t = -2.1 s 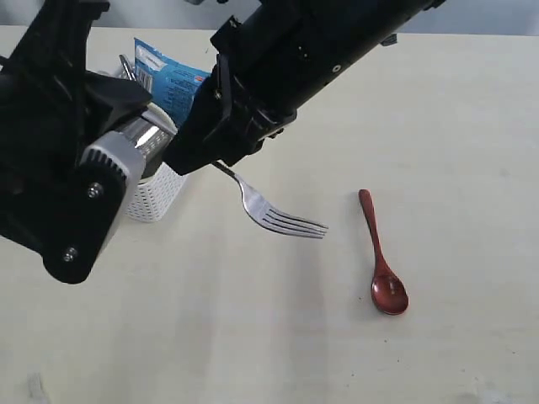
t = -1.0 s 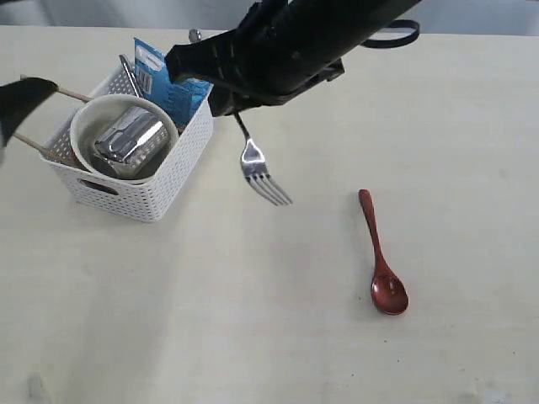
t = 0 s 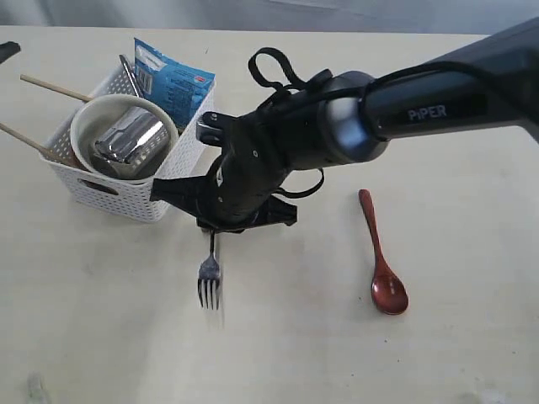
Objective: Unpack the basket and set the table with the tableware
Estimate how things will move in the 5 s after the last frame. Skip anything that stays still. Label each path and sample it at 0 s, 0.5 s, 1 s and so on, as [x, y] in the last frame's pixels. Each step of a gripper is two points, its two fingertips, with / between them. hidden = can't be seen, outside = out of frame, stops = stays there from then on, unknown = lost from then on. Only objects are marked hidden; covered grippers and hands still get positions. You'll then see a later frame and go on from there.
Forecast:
silver metal fork: [211, 244] [213, 247] [215, 250] stops
robot's left gripper: outside/[20, 50] outside/[24, 50] outside/[24, 50] outside/[24, 50] outside/[24, 50] outside/[25, 50] outside/[27, 52] outside [56, 21]/[102, 58] [40, 38]/[43, 86] [41, 86]/[22, 128]
robot's right gripper: [209, 227]/[214, 228] [214, 239]/[219, 239] [189, 235]/[231, 238] [193, 230]/[237, 233] [238, 168]/[289, 164] [306, 52]/[374, 50] outside outside outside outside outside

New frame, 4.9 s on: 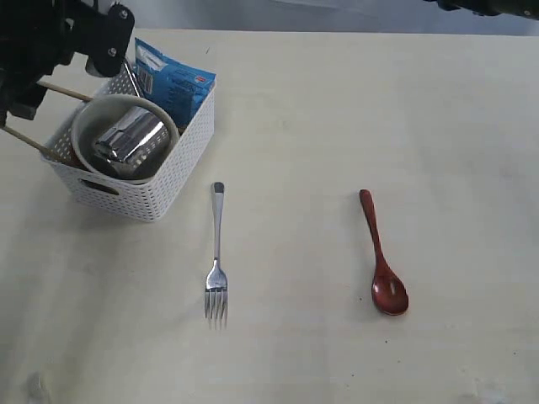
wooden chopstick: [59, 157] [59, 157] [59, 157] [59, 157] [59, 157] [57, 159] [56, 123] [53, 96] [46, 81] [118, 30] [212, 26]
wooden chopstick: [98, 103] hidden [98, 103] [98, 103] hidden [98, 103] [115, 90] [130, 86] [144, 96] stops
white ceramic bowl: [125, 139] [125, 139] [125, 139] [125, 139] [125, 139] [126, 136] [126, 127] [125, 126] [125, 139] stops
shiny steel cup: [131, 141] [131, 141] [131, 141] [131, 141] [131, 141] [132, 139] [129, 118] [128, 116] [131, 141] stops
robot's left gripper: [43, 75]/[24, 118] [12, 99]/outside [4, 109]/outside [13, 110]/[0, 138] [6, 131]/outside outside outside outside outside [1, 38]/[0, 42] [117, 72]/[118, 75]
robot's right gripper: outside outside outside outside outside outside outside outside outside [355, 17]/outside [285, 79]/[294, 33]

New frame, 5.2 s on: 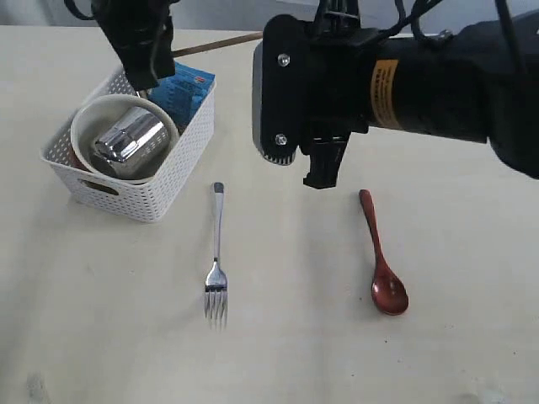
wooden chopstick: [254, 36] [287, 42] [320, 47] [347, 50] [390, 78] [433, 107] [482, 153] [493, 178] [470, 215] [446, 245] [434, 250]
robot's left gripper: [168, 72]/[169, 76] [210, 89]/[210, 92] [240, 99]/[241, 102] [256, 102]/[257, 105] [260, 88]/[270, 117] [224, 56]/[239, 118] [245, 26]/[272, 86] [262, 27]/[293, 82] [262, 28]/[296, 81] [264, 26]/[299, 79] [265, 25]/[300, 78]
robot's right gripper: [262, 93]/[266, 44] [290, 77]/[288, 29] [301, 69]/[300, 20] [302, 54]/[302, 44] [303, 54]/[303, 49] [384, 57]/[386, 53] [478, 133]/[483, 132] [471, 147]/[475, 147] [450, 205]/[454, 206] [427, 238]/[431, 238] [418, 239]/[421, 239]

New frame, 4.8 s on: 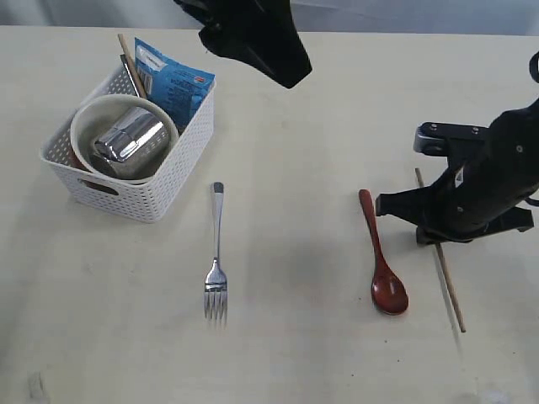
wooden chopstick: [440, 250] [424, 250] [414, 258] stops
wooden chopstick: [144, 96] [144, 96] [144, 96] [144, 96] [144, 96] [144, 96] [144, 96] [144, 96] [143, 96] [140, 96] [133, 88]
white ceramic bowl: [125, 139] [125, 139] [125, 139] [125, 139] [125, 139] [125, 139] [125, 139] [125, 139] [125, 139] [122, 139] [109, 139]
shiny steel cup: [131, 141] [131, 141] [131, 141] [131, 141] [131, 141] [131, 141] [131, 141] [131, 141] [131, 141] [129, 142] [116, 142]
robot's left gripper: [264, 26]/[299, 79] [264, 25]/[300, 77] [263, 27]/[299, 79] [261, 28]/[297, 80] outside/[194, 52] outside [103, 20]/[145, 13] [99, 42]/[138, 36] [102, 49]/[141, 43] [120, 44]/[127, 42] [119, 35]/[124, 34]
robot's right gripper: [422, 240]/[425, 240] [406, 237]/[409, 237] [395, 234]/[418, 236] [394, 216]/[431, 217] [382, 68]/[421, 67] [433, 21]/[473, 22] [427, 6]/[466, 6] [427, 0]/[466, 1] stops

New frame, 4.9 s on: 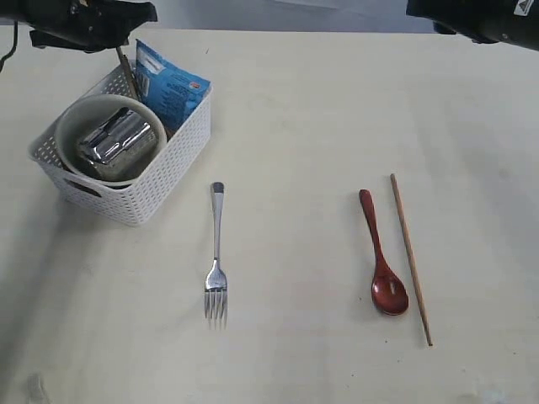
wooden chopstick: [136, 94] [120, 61] [156, 47] [206, 49] [206, 65] [199, 49] [202, 40] [211, 39] [241, 54] [297, 71] [369, 88]
robot's left gripper: [120, 42]/[126, 41] outside outside outside outside outside outside outside outside outside outside
robot's right gripper: outside/[466, 0] outside/[466, 0] [312, 1]/outside [228, 35]/[276, 14] [198, 41]/[247, 18] [226, 3]/outside outside outside outside outside [247, 6]/[250, 6]

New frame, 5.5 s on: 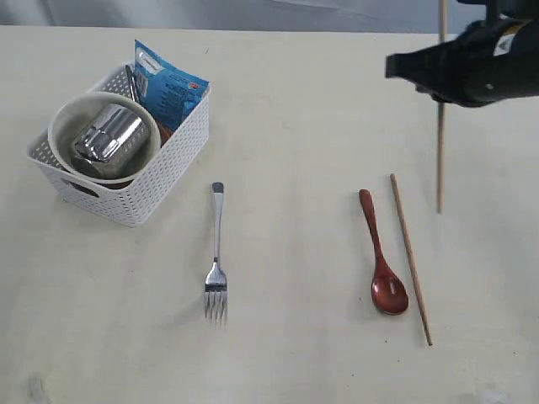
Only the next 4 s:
wooden chopstick: [441, 104] [458, 201] [437, 247] [429, 255] [423, 262] stops
robot's left gripper: outside [170, 7]/[230, 27] [171, 5]/[232, 25] [171, 5]/[232, 25] [171, 4]/[232, 25] [169, 5]/[227, 32] [53, 17]/[120, 54] [74, 111]/[128, 147] [84, 131]/[130, 164]
robot's right gripper: [428, 96]/[431, 96] [416, 188]/[419, 188] [414, 223]/[417, 223] [411, 231]/[426, 230] [403, 228]/[432, 227] [401, 151]/[435, 150] [402, 66]/[439, 58] [403, 51]/[440, 44] [404, 53]/[441, 45]

